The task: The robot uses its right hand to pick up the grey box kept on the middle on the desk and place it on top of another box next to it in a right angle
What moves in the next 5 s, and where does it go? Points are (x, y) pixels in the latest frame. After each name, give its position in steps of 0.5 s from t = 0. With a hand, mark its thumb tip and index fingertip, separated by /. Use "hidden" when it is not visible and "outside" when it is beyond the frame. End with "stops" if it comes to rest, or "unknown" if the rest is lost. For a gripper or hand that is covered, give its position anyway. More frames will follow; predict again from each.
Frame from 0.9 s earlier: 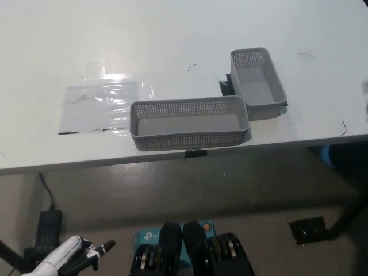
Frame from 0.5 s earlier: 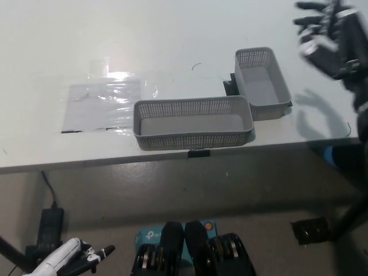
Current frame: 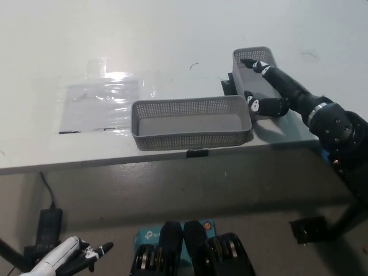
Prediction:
small grey perforated basket: (260, 84) (260, 84) (260, 84) (260, 83) (266, 79) (275, 75) (285, 78) (294, 77) (289, 69) (224, 48) (187, 103)
left robot hand: (112, 244)/(92, 270) (113, 243)/(93, 267) (110, 240)/(92, 268) (109, 240)/(90, 268) (110, 240)/(87, 268) (110, 239)/(88, 267) (109, 239)/(88, 267) (105, 245)/(84, 272) (103, 246)/(85, 272) (102, 244)/(82, 270) (104, 244)/(81, 269)
right robot hand: (247, 93)/(241, 60) (248, 113)/(237, 86) (257, 119)/(243, 93) (262, 119)/(245, 98) (259, 111)/(245, 99) (256, 111)/(250, 101) (265, 108)/(264, 97) (285, 88)/(286, 77) (287, 75)/(287, 63) (224, 69)/(219, 55) (188, 122)/(180, 110)

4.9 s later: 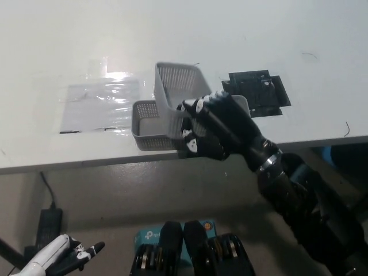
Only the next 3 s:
small grey perforated basket: (185, 102) (197, 108) (196, 106) (200, 104) (198, 101) (190, 100) (190, 100)
right robot hand: (186, 120)/(178, 108) (197, 130)/(187, 120) (193, 134)/(184, 124) (194, 136)/(186, 127) (201, 140)/(184, 121) (198, 142)/(172, 112) (199, 144)/(172, 108)

